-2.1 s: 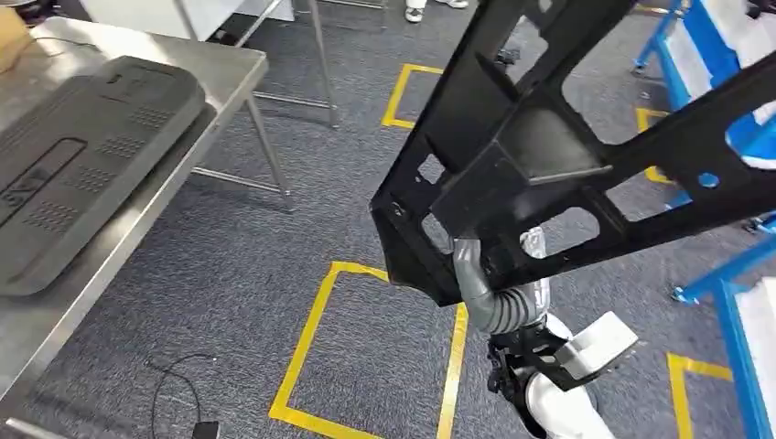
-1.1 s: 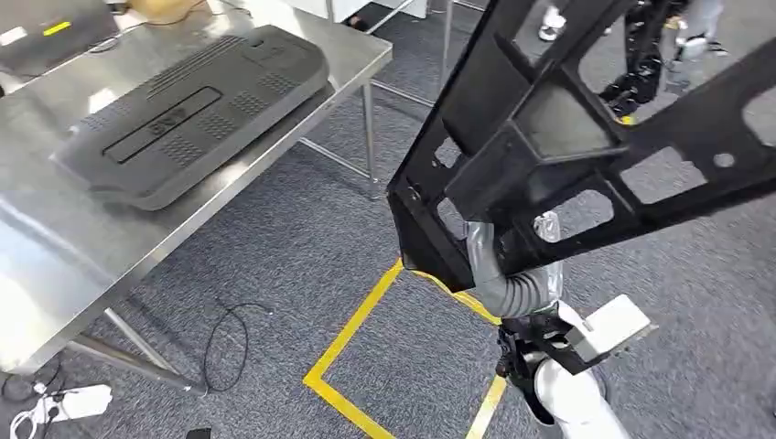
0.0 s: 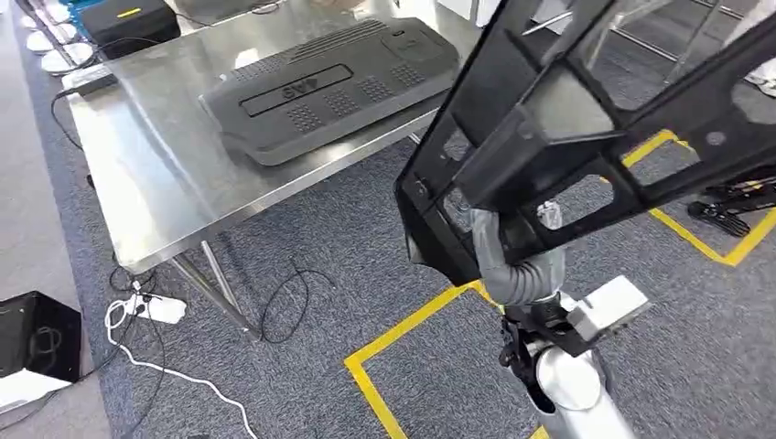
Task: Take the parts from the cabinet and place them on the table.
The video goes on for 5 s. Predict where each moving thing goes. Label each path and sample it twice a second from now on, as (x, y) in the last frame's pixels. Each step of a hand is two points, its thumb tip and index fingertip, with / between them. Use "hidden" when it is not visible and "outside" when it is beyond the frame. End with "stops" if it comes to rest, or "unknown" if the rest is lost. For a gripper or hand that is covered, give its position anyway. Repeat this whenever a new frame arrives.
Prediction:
black license plate bracket: (588, 92) (587, 84) (590, 81) (595, 80) (601, 82) (612, 84) (612, 91) stops
right robot hand: (483, 212)/(504, 173) (481, 202)/(503, 164) (484, 198)/(507, 160) (487, 196)/(511, 158) (489, 200)/(514, 161) (496, 198)/(522, 163) (499, 206)/(523, 169) stops

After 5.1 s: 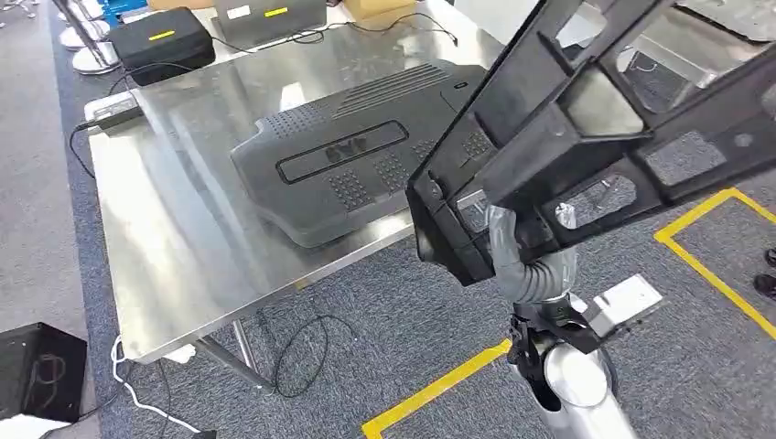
black license plate bracket: (610, 95) (599, 87) (596, 91) (593, 94) (590, 97) (591, 80) (548, 44) (456, 18) (289, 26) (242, 82) (298, 215)
right robot hand: (500, 210)/(524, 171) (491, 201)/(513, 164) (491, 205)/(512, 166) (490, 208)/(512, 169) (490, 211)/(512, 171) (495, 192)/(515, 155) (480, 164)/(496, 120) (442, 132)/(452, 78) (359, 95)/(361, 52) (324, 142)/(336, 106) (318, 235)/(330, 193)

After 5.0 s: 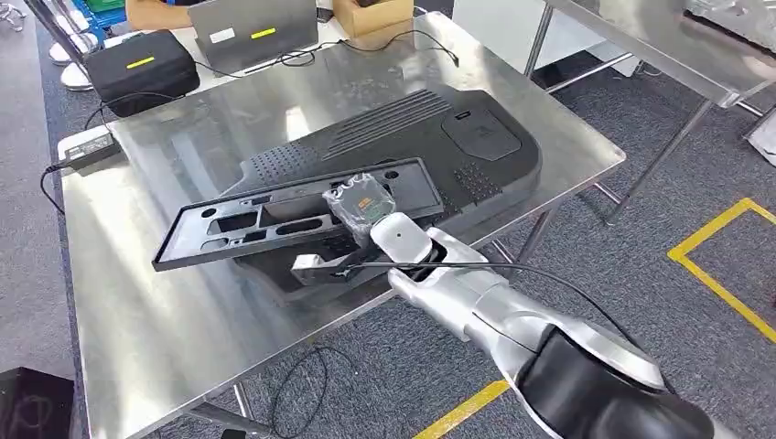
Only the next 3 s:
black license plate bracket: (298, 215) (295, 216) (293, 220) (295, 234) (293, 269) stops
right robot hand: (318, 235)/(330, 193) (320, 239)/(330, 179) (323, 223)/(336, 151) (325, 133)/(359, 62) (388, 85)/(416, 8) (556, 76)/(574, 0) outside

